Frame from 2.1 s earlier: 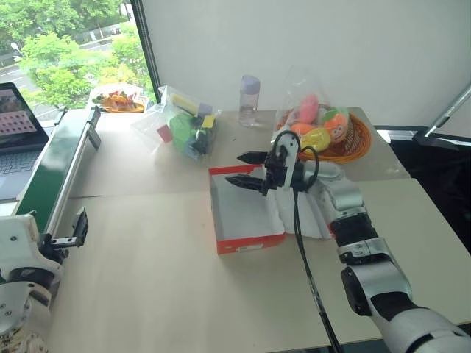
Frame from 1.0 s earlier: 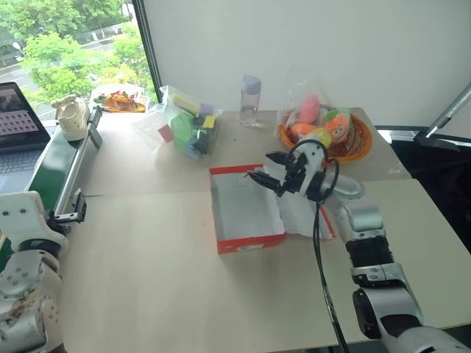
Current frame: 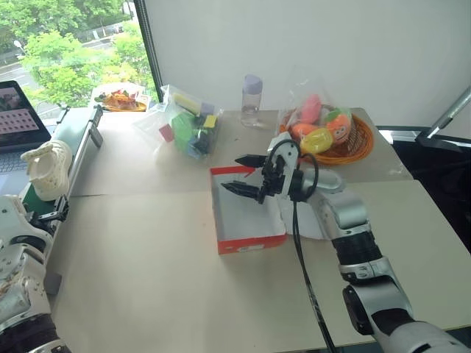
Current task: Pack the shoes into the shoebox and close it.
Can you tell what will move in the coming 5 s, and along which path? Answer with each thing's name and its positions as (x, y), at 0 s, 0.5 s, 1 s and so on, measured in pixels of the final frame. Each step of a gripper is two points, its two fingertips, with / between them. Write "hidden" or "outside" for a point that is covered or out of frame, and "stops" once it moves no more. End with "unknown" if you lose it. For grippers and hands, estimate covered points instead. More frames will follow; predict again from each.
cream perforated shoe: (50, 171) (42, 191) (75, 165) (190, 131) (223, 130) (234, 133) (246, 136) (261, 160) (271, 199) (272, 206) (269, 207)
red shoebox with hinged lid: (256, 207) (256, 207) (256, 207) (256, 207) (256, 207) (256, 207) (256, 207) (256, 207) (261, 205) (269, 202) (266, 204)
left gripper: (21, 200)/(64, 196) (33, 207)/(63, 209) (60, 187)/(87, 184) (175, 152)/(197, 153) (203, 154)/(226, 156) (209, 159)/(236, 164) (215, 163)/(246, 172) (192, 167)/(221, 173) (189, 172)/(219, 180) (190, 172)/(220, 180) (184, 175)/(213, 184)
right gripper: (221, 185)/(235, 160) (229, 183)/(244, 160) (230, 180)/(245, 159) (261, 138)/(268, 135) (258, 133)/(264, 133) (259, 125)/(264, 127) (261, 118)/(265, 122) (268, 138)/(273, 137) (269, 178)/(274, 173) (265, 189)/(273, 178) (253, 178)/(268, 158)

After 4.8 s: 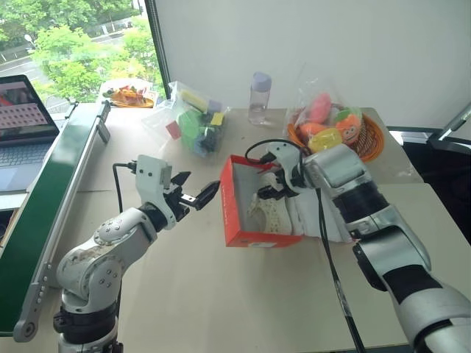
cream perforated shoe: (272, 207) (265, 208) (262, 209) stops
cream shoe with bow: hidden hidden hidden (76, 104) (72, 118) (62, 141) (46, 172) (32, 200) (25, 210) (46, 198) (140, 174)
red shoebox with hinged lid: (269, 202) (262, 206) stops
left gripper: (191, 172)/(221, 181) (172, 179)/(202, 188) (133, 184)/(168, 189) (96, 189)/(138, 188) (68, 197)/(113, 195) (28, 204)/(73, 201) (4, 201)/(43, 194) (14, 205)/(47, 201) (21, 209)/(37, 209) (41, 194)/(53, 193) (136, 172)/(146, 170)
right gripper: (257, 193)/(269, 174) (247, 156)/(265, 134) (234, 161)/(247, 137) (225, 180)/(233, 157) (212, 187)/(220, 163) (204, 194)/(210, 168) (207, 197)/(214, 171) (210, 198)/(218, 171) (211, 198)/(219, 171) (211, 194)/(220, 170) (225, 169)/(234, 163)

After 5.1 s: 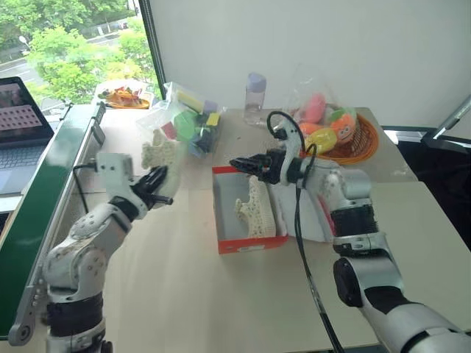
cream perforated shoe: (258, 209) (259, 209) (259, 209) (259, 209) (259, 209) (260, 209) (261, 209) (268, 211) (270, 210) (272, 208) (273, 207)
cream shoe with bow: (163, 169) (214, 169) (235, 170) (245, 171) (254, 173) (248, 197) (243, 201) (247, 211) (251, 211) stops
red shoebox with hinged lid: (259, 207) (259, 207) (259, 207) (259, 207) (259, 207) (259, 207) (259, 207) (265, 207) (267, 207) (270, 206) (272, 205)
left gripper: (158, 168)/(168, 165) (210, 170)/(218, 170) (215, 171)/(226, 175) (200, 171)/(214, 182) (185, 171)/(202, 188) (175, 176)/(191, 195) (169, 179)/(186, 197) (171, 184)/(188, 200) (170, 184)/(188, 201) (174, 183)/(192, 201) (184, 182)/(200, 202)
right gripper: (229, 163)/(238, 161) (236, 145)/(243, 150) (242, 144)/(247, 147) (250, 148)/(254, 149) (258, 152)/(261, 151) (240, 178)/(244, 176) (238, 185)/(242, 182) (235, 195)/(238, 191) (237, 198)/(240, 192) (236, 203)/(235, 183) (252, 187)/(256, 168)

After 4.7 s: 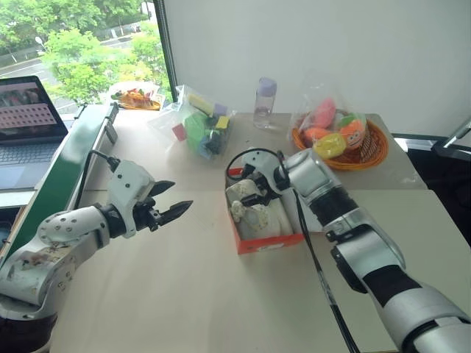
cream perforated shoe: (274, 207) (272, 206) (271, 206) (271, 205) (270, 205) (270, 204) (270, 202) (269, 201) (267, 200) (266, 199) (249, 199)
cream shoe with bow: (252, 209) (251, 208) (250, 207) (249, 207) (249, 207) (249, 206) (248, 206) (247, 205) (246, 204) (246, 204) (227, 200)
red shoebox with hinged lid: (272, 205) (272, 205) (272, 204) (272, 203) (272, 203) (271, 202) (271, 201) (270, 200) (268, 198) (266, 197) (252, 198)
left gripper: (176, 182)/(194, 201) (189, 182)/(204, 203) (200, 179)/(213, 201) (209, 172)/(220, 195) (214, 168)/(223, 191) (212, 167)/(222, 189) (210, 165)/(220, 188) (208, 164)/(219, 187) (206, 165)/(216, 189) (199, 169)/(209, 192) (195, 171)/(205, 195)
right gripper: (240, 201)/(238, 177) (260, 178)/(268, 162) (280, 178)/(292, 168) (301, 213)/(307, 207) (311, 232)/(314, 229) (308, 229)/(312, 226) (305, 226)/(310, 224) (302, 233)/(306, 232) (297, 234)/(300, 234) (302, 225)/(305, 223) (278, 231)/(281, 229)

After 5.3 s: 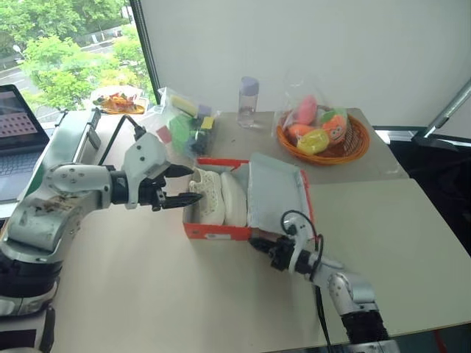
cream perforated shoe: (233, 200) (243, 201) (247, 200) (242, 199) (240, 199) hidden hidden hidden hidden hidden hidden
cream shoe with bow: (208, 197) (217, 196) (224, 197) (218, 197) (216, 197) hidden hidden hidden hidden hidden hidden
red shoebox with hinged lid: (238, 199) (245, 199) (256, 196) (252, 190) (242, 186) (234, 190) (227, 194) stops
left gripper: (194, 171)/(204, 196) (200, 169)/(210, 193) (204, 168)/(213, 192) (201, 169)/(210, 193) (188, 177)/(198, 200) (170, 189)/(185, 210) (156, 201)/(174, 220) (155, 198)/(173, 216) (153, 196)/(173, 213) (155, 193)/(175, 210) (132, 212)/(155, 224)
right gripper: (248, 240)/(251, 238) (272, 240)/(275, 238) (297, 221)/(301, 219) (295, 203)/(299, 201) (272, 184)/(276, 181) (227, 178)/(231, 175) (191, 171)/(195, 169) (202, 175)/(207, 172) (214, 179)/(219, 174) (240, 194)/(244, 179) (282, 207)/(295, 188)

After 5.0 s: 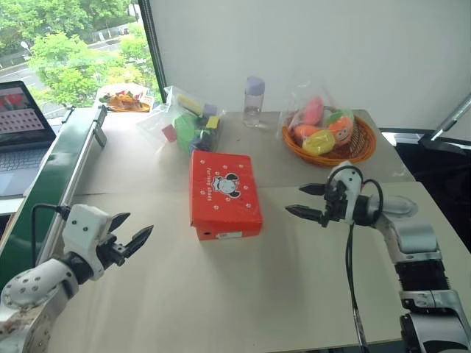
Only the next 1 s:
left gripper: (131, 213)/(154, 225) (121, 220)/(146, 229) (127, 217)/(153, 225)
right gripper: (285, 207)/(299, 188) (287, 216)/(302, 198) (290, 224)/(308, 210)

